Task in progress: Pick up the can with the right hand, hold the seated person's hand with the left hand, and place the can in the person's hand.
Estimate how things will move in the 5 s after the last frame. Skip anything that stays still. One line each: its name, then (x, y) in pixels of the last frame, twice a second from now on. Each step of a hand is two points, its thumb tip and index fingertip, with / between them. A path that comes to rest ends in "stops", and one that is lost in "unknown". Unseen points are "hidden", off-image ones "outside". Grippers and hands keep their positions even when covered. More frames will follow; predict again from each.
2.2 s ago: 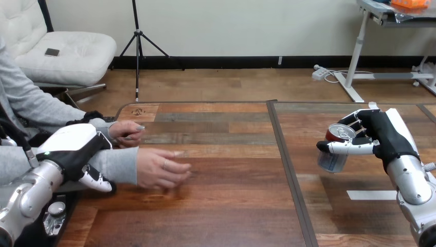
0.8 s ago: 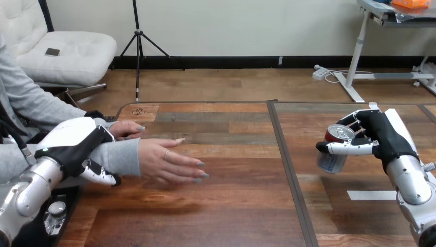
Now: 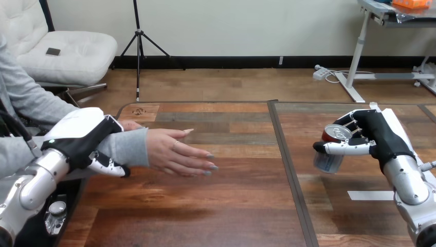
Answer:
red and silver can: (332, 149) (323, 147) (312, 145) (301, 143) (288, 145) (276, 147) (262, 147) (249, 145) (239, 141) (236, 136) (233, 128)
left robot hand: (127, 172)/(122, 130) (136, 167)/(130, 126) (145, 166)/(139, 125) (155, 167)/(149, 127) (163, 168)/(158, 128) (171, 170)/(166, 130) (177, 173)/(171, 132) (181, 175)/(175, 135) stops
right robot hand: (315, 146)/(334, 123) (306, 145)/(325, 122) (295, 143)/(314, 120) (285, 142)/(303, 118) (273, 144)/(291, 119) (261, 147)/(278, 122) (247, 147)/(264, 121) (234, 145)/(250, 119) (224, 142)/(239, 115) (220, 138)/(234, 111) (217, 131)/(232, 102)
human hand (with ring) on the right: (192, 130)/(213, 156) (200, 128)/(221, 154) (209, 128)/(230, 155) (218, 133)/(239, 158) (225, 135)/(247, 161) (231, 137)/(254, 164) (236, 141)/(257, 172) (237, 145)/(257, 177) (233, 142)/(252, 171) (227, 137)/(246, 161) (223, 128)/(245, 152)

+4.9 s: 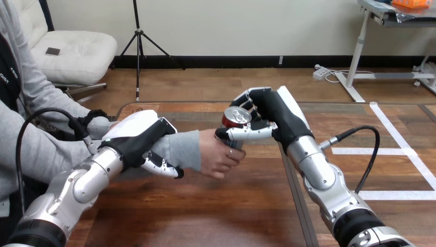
red and silver can: (234, 130) (232, 118) (231, 111) (229, 110) (221, 109) (218, 101) (215, 101) (206, 114) (194, 131) (176, 137) (158, 142)
left robot hand: (181, 173)/(174, 134) (180, 167)/(171, 127) (179, 162)/(170, 123) (179, 162)/(171, 122) (183, 159)/(180, 117) (195, 146)/(188, 105) (201, 133)/(189, 90) (186, 137)/(172, 98) (166, 146)/(151, 111) (152, 155)/(146, 125) (139, 164)/(142, 140)
right robot hand: (217, 133)/(232, 104) (215, 121)/(229, 92) (214, 115)/(228, 85) (213, 112)/(224, 83) (211, 108)/(220, 77) (210, 95)/(213, 69) (217, 82)/(212, 65) (237, 92)/(226, 76) (260, 109)/(244, 91) (283, 131)/(260, 112) (307, 152)/(276, 134)
human hand (with ring) on the right: (223, 130)/(245, 154) (219, 118)/(243, 142) (217, 112)/(243, 135) (215, 112)/(243, 134) (208, 114)/(241, 129) (206, 108)/(242, 118) (203, 110)/(238, 120) (193, 121)/(225, 134) (181, 134)/(210, 149) (163, 140)/(191, 154) (145, 146)/(173, 158)

